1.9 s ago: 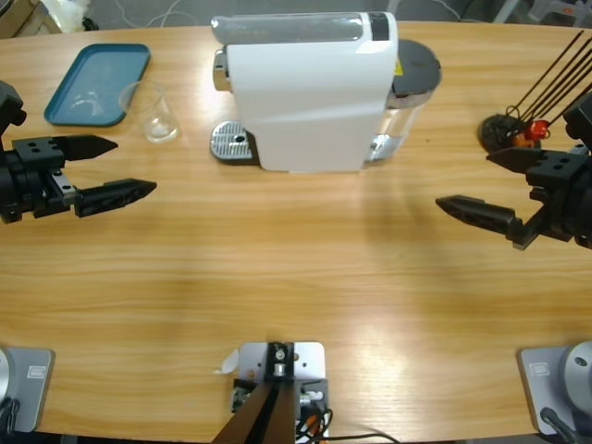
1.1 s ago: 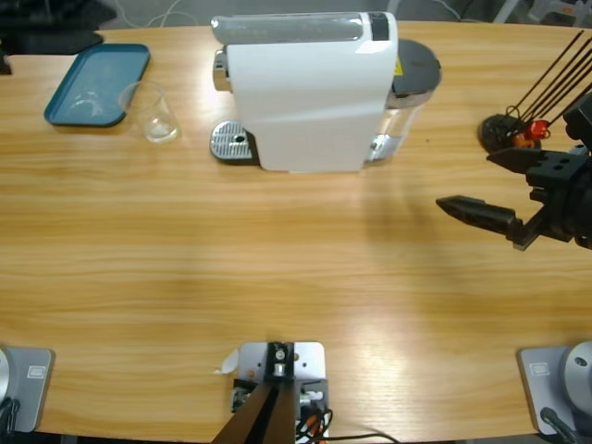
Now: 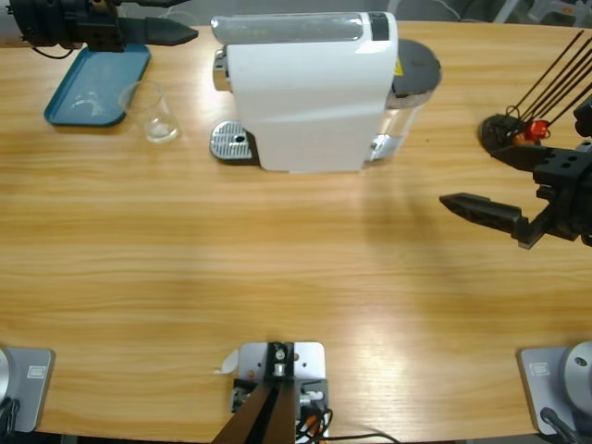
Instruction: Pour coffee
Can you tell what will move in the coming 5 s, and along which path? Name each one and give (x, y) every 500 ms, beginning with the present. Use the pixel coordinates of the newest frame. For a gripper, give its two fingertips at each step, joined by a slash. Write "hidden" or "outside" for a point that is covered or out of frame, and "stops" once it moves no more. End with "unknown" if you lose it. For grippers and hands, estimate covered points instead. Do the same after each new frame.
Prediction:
silver coffee machine lid: (287, 29) (287, 29) (287, 29) (333, 15) (352, 9) stops
robot's left gripper: (175, 25)/outside (192, 30)/(188, 1) (201, 13)/(201, 13) (203, 13)/(203, 13) outside (13, 67)/(64, 79) outside/(24, 120) outside/(30, 125) stops
robot's right gripper: (469, 209)/(517, 166) (469, 208)/(517, 166) (469, 208)/(517, 166) (470, 207)/(518, 165) (470, 207)/(518, 165) (503, 173)/(562, 142) (590, 137)/outside (542, 134)/(589, 142) (530, 136)/(573, 145) (536, 136)/(564, 141) (544, 144)/(544, 144)

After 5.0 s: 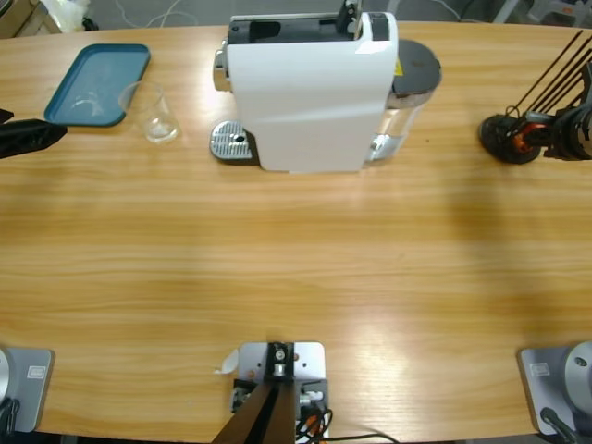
red coffee capsule: (534, 131) (558, 106) (573, 92) hidden (470, 84) (318, 56) (258, 18) (255, 13) (257, 23) (260, 31) hidden
robot's left gripper: outside/(32, 126) outside/(35, 127) outside/(36, 128) outside/(36, 129) (13, 121)/(54, 151) (31, 129)/(70, 161) stops
robot's right gripper: (544, 144)/(544, 144) (547, 144)/(547, 144) outside outside (555, 91)/(555, 91) (337, 33)/(337, 33) (282, 11)/(282, 11) (275, 4)/(275, 4) (275, 9)/(275, 9) (277, 50)/outside outside

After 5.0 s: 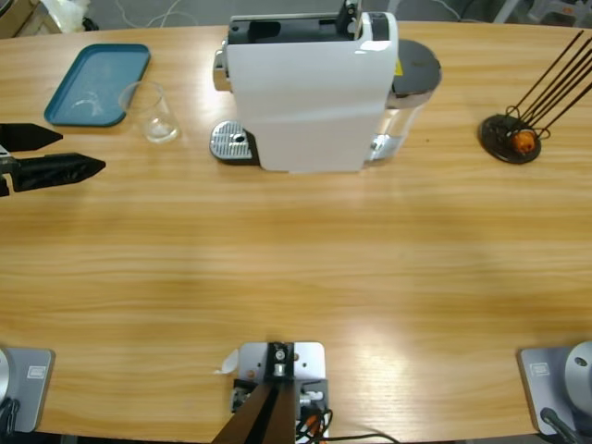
silver coffee machine lid: (352, 9) (352, 9) (352, 9) (350, 9) (349, 9) hidden hidden hidden hidden hidden (287, 29)
robot's right gripper: outside outside outside outside outside outside outside outside (256, 2)/(256, 2) (256, 15)/(256, 15) (252, 24)/(252, 24)

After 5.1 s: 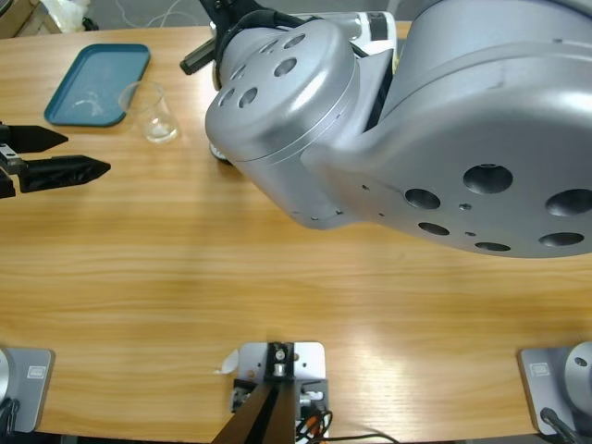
clear glass cup: (150, 112) (150, 112) (150, 112) (150, 112) (150, 112) (161, 122) (179, 115) (200, 112) (217, 122) stops
robot's left gripper: (39, 132)/(77, 164) (41, 133)/(79, 166) (39, 130)/(81, 163) (63, 80)/(112, 96) (124, 88)/(160, 100) (147, 106)/(157, 109) (162, 112)/(173, 123) (191, 104)/(201, 116) (209, 102)/(228, 127) (210, 107)/(236, 142) (147, 102)/(174, 137)
robot's right gripper: (248, 41)/(248, 41) (253, 32)/(253, 32) outside (532, 182)/outside (522, 182)/(590, 139) (522, 181)/(590, 138) (520, 185)/(586, 143) (528, 181)/outside (532, 177)/outside (532, 174)/outside (554, 157)/(554, 157)

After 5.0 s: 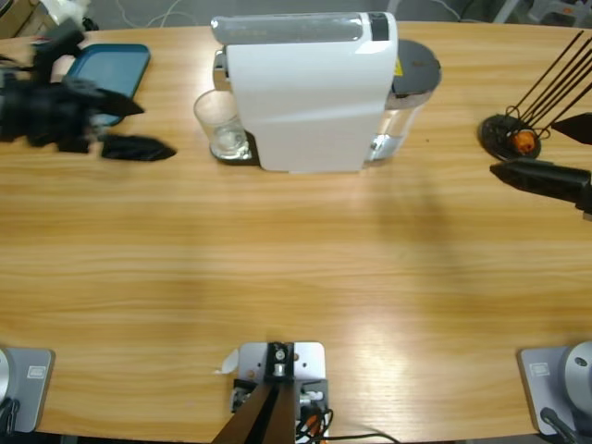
robot's left gripper: (147, 102)/(174, 137) (77, 147)/(104, 196) (2, 109)/(46, 152) (1, 106)/(45, 149) (2, 104)/(46, 147) (5, 104)/(49, 148) (5, 104)/(49, 148) (7, 105)/(50, 149) (10, 106)/(54, 149) (28, 110)/(70, 154) (39, 110)/(83, 155)
robot's right gripper: (554, 157)/(554, 157) (510, 10)/(510, 10) outside outside (390, 2)/(390, 2) (396, 2)/(396, 2) (396, 5)/(396, 5) (394, 5)/(394, 5) (424, 26)/outside (429, 177)/(488, 129) (462, 211)/(510, 157)

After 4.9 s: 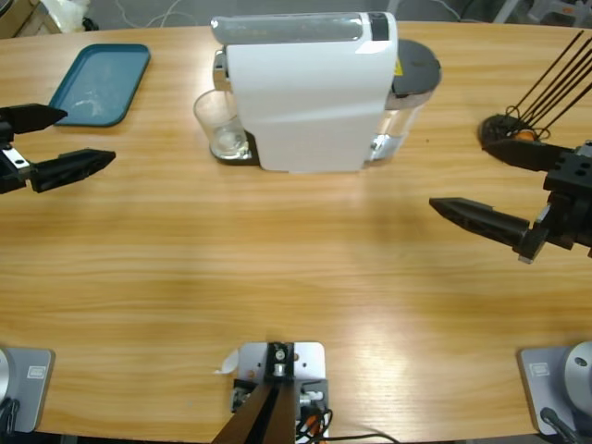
robot's left gripper: (37, 107)/(81, 152) (43, 124)/(87, 169) (44, 122)/(87, 167) (41, 114)/(85, 158) (40, 112)/(84, 157) (41, 111)/(85, 156) (47, 115)/(90, 159) (50, 117)/(93, 162) stops
robot's right gripper: (463, 216)/(511, 161) (461, 210)/(509, 156) (456, 209)/(504, 156) (456, 209)/(504, 156) (455, 212)/(503, 157) (455, 212)/(503, 157) (455, 212)/(502, 158) (450, 214)/(497, 161) (453, 211)/(497, 167) stops

